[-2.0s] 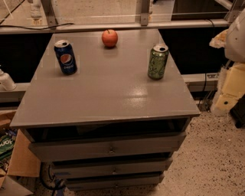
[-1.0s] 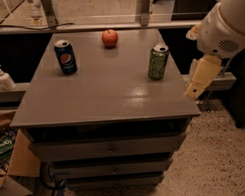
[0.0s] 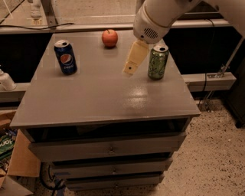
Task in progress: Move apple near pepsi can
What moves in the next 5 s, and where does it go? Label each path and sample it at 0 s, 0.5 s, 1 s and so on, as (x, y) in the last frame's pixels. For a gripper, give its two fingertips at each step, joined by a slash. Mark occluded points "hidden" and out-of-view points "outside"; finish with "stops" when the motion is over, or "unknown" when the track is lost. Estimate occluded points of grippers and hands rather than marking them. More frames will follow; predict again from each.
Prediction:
robot gripper: (127, 75)/(136, 48) (124, 70)/(132, 46) (120, 65)/(128, 43) (115, 59)/(122, 40) (106, 52)/(113, 34) (100, 52)/(107, 35) (99, 53)/(106, 36) (102, 51)/(108, 35) (101, 50)/(107, 35) (99, 50)/(105, 35) (100, 49)/(105, 36)

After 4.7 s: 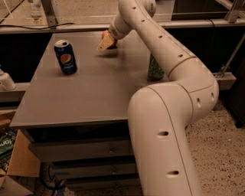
red apple: (110, 38) (109, 38) (109, 38) (109, 36) (108, 33) (105, 34) (101, 35) (96, 38) (92, 44) (88, 51) (83, 57)
robot gripper: (98, 51)/(105, 35) (100, 49)/(105, 36) (102, 47)/(106, 36) (101, 44)/(105, 34) (101, 41)/(105, 31) (98, 42)/(102, 32) (94, 45)/(98, 33) (90, 49)/(93, 36) (86, 56)/(89, 42) (83, 63)/(86, 49) (78, 69)/(81, 55)

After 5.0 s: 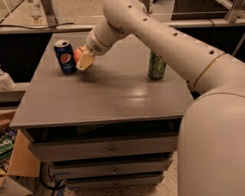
red apple: (83, 57) (81, 61) (79, 65) stops
blue pepsi can: (66, 57) (63, 57) (61, 57) stops
robot gripper: (78, 69)/(81, 55) (76, 73)/(79, 59) (74, 78)/(77, 62) (74, 78)/(77, 62) (73, 78)/(77, 62) (73, 81)/(78, 60) (76, 81)/(81, 56) (81, 76)/(87, 52) (92, 67)/(97, 44) (102, 57)/(108, 36) (107, 48)/(112, 28)

